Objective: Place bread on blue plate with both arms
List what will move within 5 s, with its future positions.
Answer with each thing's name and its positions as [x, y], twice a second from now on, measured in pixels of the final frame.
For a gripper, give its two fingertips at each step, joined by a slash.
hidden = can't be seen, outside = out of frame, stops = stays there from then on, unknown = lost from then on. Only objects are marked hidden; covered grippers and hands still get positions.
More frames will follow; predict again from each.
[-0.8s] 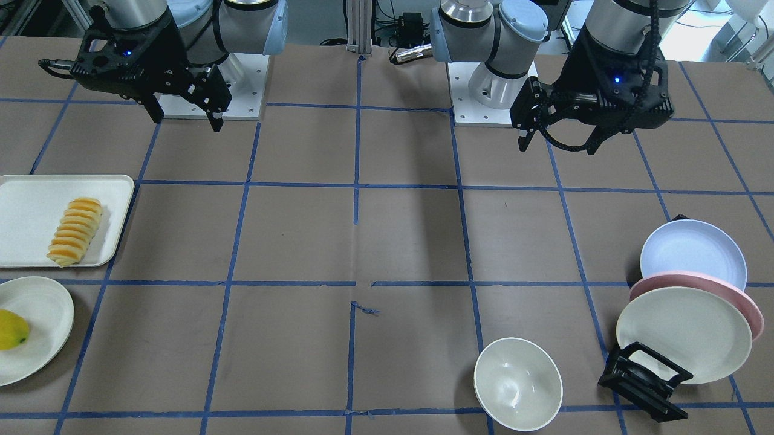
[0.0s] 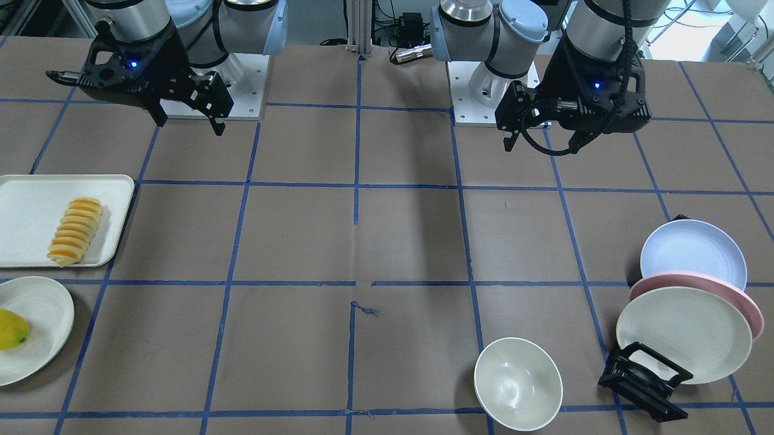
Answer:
ridged yellow bread loaf: [76, 231] [76, 231] [76, 231] [76, 231] [76, 231] [76, 231] [76, 231] [76, 231] [76, 231] [70, 222] [92, 219]
light blue plate: [693, 259] [693, 259] [693, 259] [693, 259] [693, 259] [693, 258] [693, 257] [692, 244] [687, 203] [601, 193] [522, 200]
robot's left gripper: [569, 152]/[510, 150] [655, 169]/[607, 182] [727, 183]/[695, 207] [736, 204]/[712, 229] [733, 219]/[711, 242] [717, 231]/[707, 240] [714, 237]/[714, 237] [730, 230]/[730, 230] [732, 180]/[732, 180] [664, 151]/[664, 151] [530, 204]/[530, 204]
robot's right gripper: [220, 132]/[167, 124] [220, 135]/[168, 127] [196, 144]/[144, 133] [146, 157]/[94, 149] [102, 180]/[51, 176] [80, 205]/[31, 202] [74, 226]/[28, 224] [82, 239]/[40, 234] [88, 241]/[50, 235] [78, 231]/[69, 229] [59, 220]/[51, 219]

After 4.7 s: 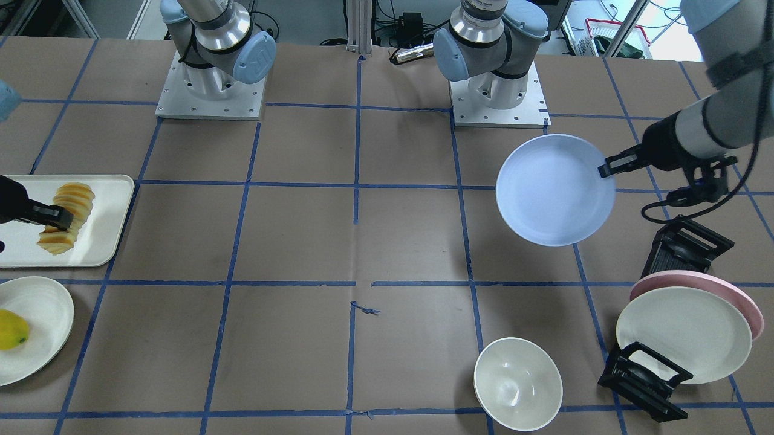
ridged yellow bread loaf: [66, 217] [116, 221] [166, 224] [215, 227] [268, 235] [321, 243] [344, 243] [354, 240] [348, 241] stops
light blue plate: [555, 190] [490, 209] [424, 229] [359, 249] stops
robot's left gripper: [601, 173]/[601, 173] [474, 228]/[474, 228] [408, 237]/[408, 237] [395, 233]/[395, 233] [426, 247]/[406, 249] [497, 229]/[447, 229] [550, 179]/[492, 176] [559, 170]/[499, 163] stops
robot's right gripper: [68, 226]/[61, 225] [63, 219]/[57, 219] [146, 229]/[139, 230] [219, 233]/[212, 234] [291, 241]/[284, 242] [330, 250]/[324, 250] [354, 255]/[348, 254] [356, 248]/[350, 247] [366, 245]/[338, 243] [374, 244]/[331, 241] [332, 236]/[282, 228]

